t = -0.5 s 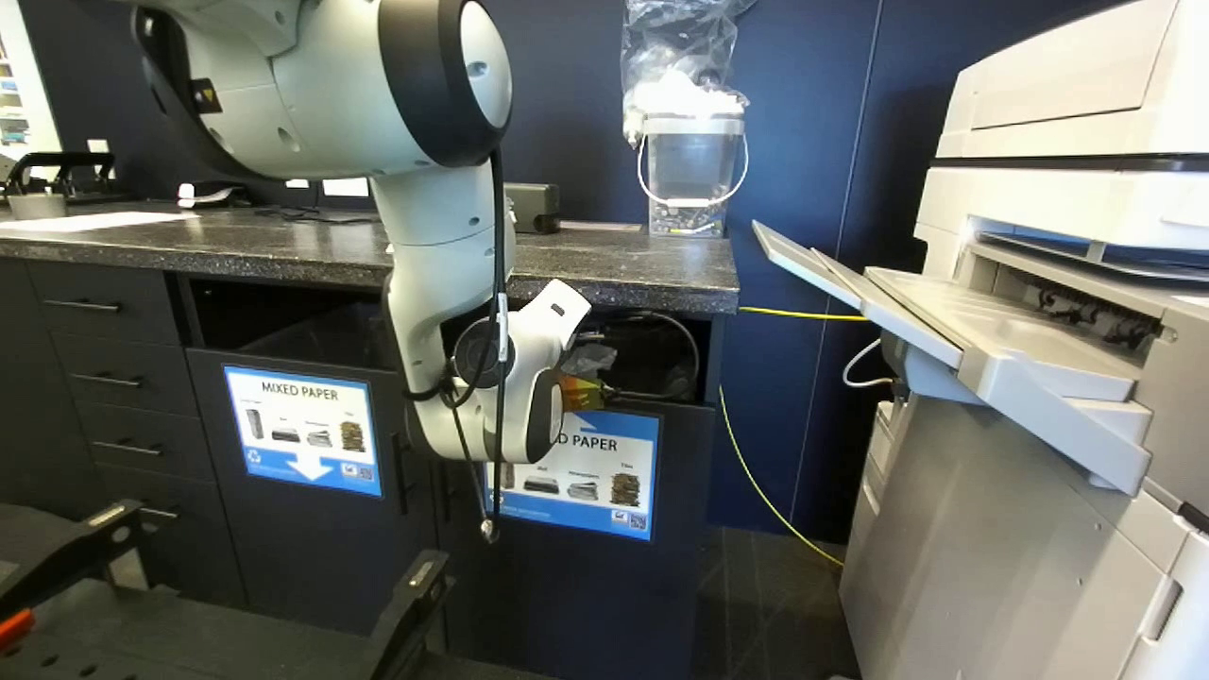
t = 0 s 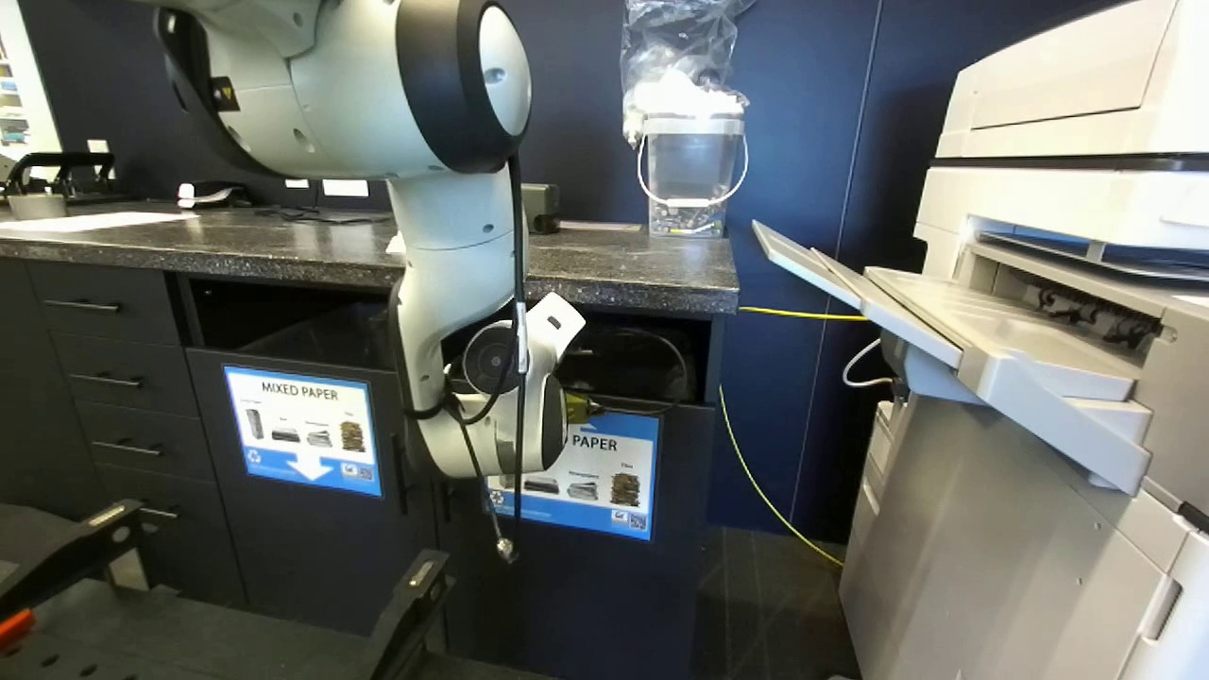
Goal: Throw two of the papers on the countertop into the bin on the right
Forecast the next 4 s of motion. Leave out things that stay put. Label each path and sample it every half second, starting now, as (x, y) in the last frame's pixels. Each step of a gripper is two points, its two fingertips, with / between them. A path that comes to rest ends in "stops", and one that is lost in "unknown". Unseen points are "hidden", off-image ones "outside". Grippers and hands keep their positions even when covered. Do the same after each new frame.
gripper: (570, 348)/(521, 351) (560, 369)/(512, 368) (566, 369)/(520, 364) (548, 373)/(502, 367) (532, 352)/(491, 350) (487, 365)/(449, 363) (470, 380)/(430, 373) (487, 344)/(444, 335) (450, 360)/(396, 350)

